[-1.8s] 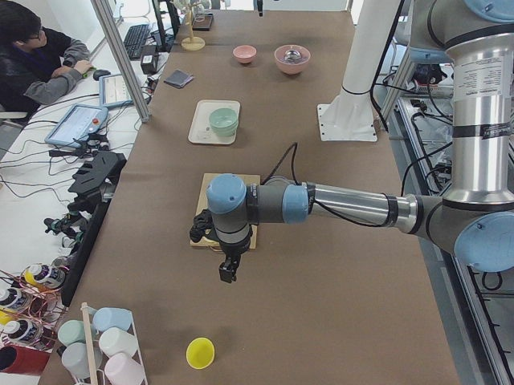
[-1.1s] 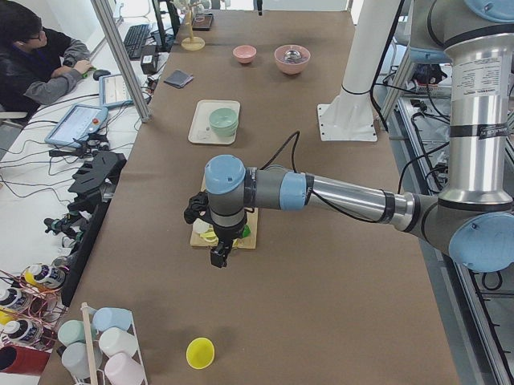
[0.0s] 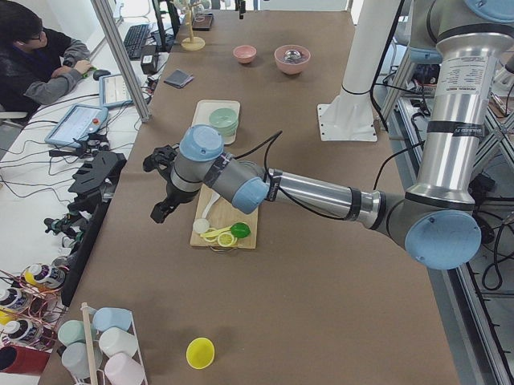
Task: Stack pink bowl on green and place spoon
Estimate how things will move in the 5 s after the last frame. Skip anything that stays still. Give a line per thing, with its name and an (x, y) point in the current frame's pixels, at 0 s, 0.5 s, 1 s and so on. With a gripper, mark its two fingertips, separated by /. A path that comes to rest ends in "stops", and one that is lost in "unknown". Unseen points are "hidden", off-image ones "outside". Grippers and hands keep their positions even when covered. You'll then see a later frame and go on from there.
small pink bowl: (245, 54) (245, 54) (245, 54) (245, 54) (246, 54) (244, 52) (232, 61) (225, 76) (224, 96) (224, 115) (224, 117)
robot's left gripper: (161, 221)/(184, 203) (163, 220)/(185, 202) (167, 215)/(188, 199) (167, 215)/(188, 198) (169, 216)/(190, 200) (169, 217)/(191, 200) (172, 215)/(193, 198) (174, 212)/(194, 196) stops
robot's right gripper: (240, 19)/(236, 12) (242, 25)/(238, 18) (241, 40)/(238, 33) (245, 51)/(244, 45) (245, 50)/(245, 49) (243, 48)/(243, 48) (232, 51)/(232, 51) (226, 75)/(226, 75) (223, 96)/(223, 96) (230, 109)/(230, 109) (231, 111)/(231, 111)

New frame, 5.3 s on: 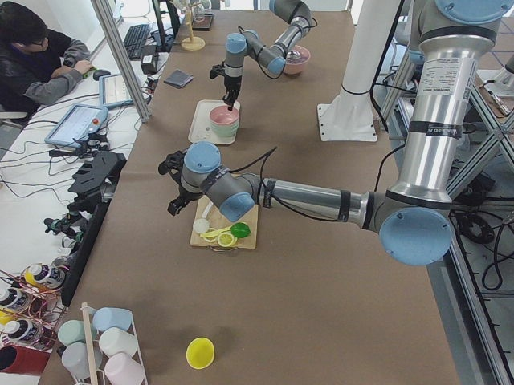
robot's left gripper: (177, 211)/(197, 194) (178, 210)/(196, 193) (185, 202)/(202, 184) (192, 207)/(211, 194) (198, 207)/(207, 187) (207, 204)/(203, 183) (211, 206)/(201, 188) (214, 215)/(203, 197) (213, 214)/(205, 200) (212, 214)/(205, 204) (209, 207)/(207, 204)
robot's right gripper: (230, 111)/(230, 110) (223, 107)/(227, 103) (220, 85)/(224, 77) (220, 65)/(221, 57) (217, 53)/(218, 46) (219, 45)/(220, 38) (223, 28)/(223, 21) (233, 9)/(234, 2) (239, 5)/outside stops

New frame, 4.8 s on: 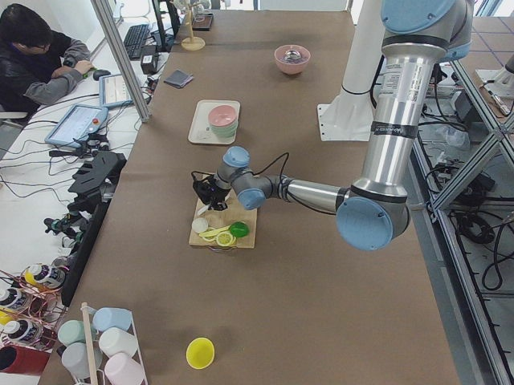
white spoon: (213, 204) (208, 180) (203, 155) (202, 127) (204, 116) (209, 118) (214, 119) (215, 120) hidden hidden (215, 120)
robot's left gripper: (210, 210)/(206, 204) (207, 198)/(206, 195) (196, 156)/(194, 153) (193, 126)/(192, 123) (206, 120)/(204, 118) (212, 120)/(210, 117) (213, 122)/(210, 115) (220, 124)/(217, 110) (211, 143)/(216, 129) (201, 185)/(214, 169) (214, 232)/(225, 211)
robot's right gripper: (240, 4)/outside (241, 4)/outside (247, 2)/outside (256, 1)/outside (258, 1)/outside (258, 1)/outside (258, 1)/outside (257, 1)/outside (254, 6)/outside stops

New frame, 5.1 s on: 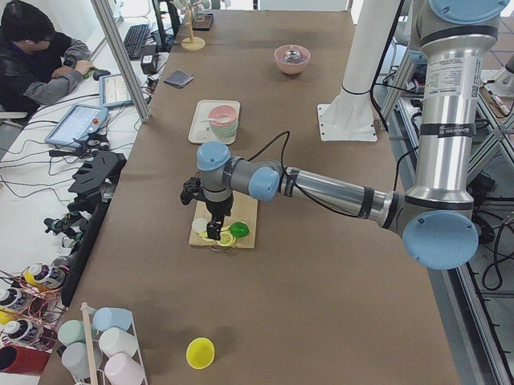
robot's left gripper: (217, 239)/(227, 217) (224, 253)/(235, 229) (230, 263)/(238, 236) (229, 265)/(237, 238) (226, 267)/(235, 241) (229, 269)/(238, 243) (231, 270)/(240, 244) stops

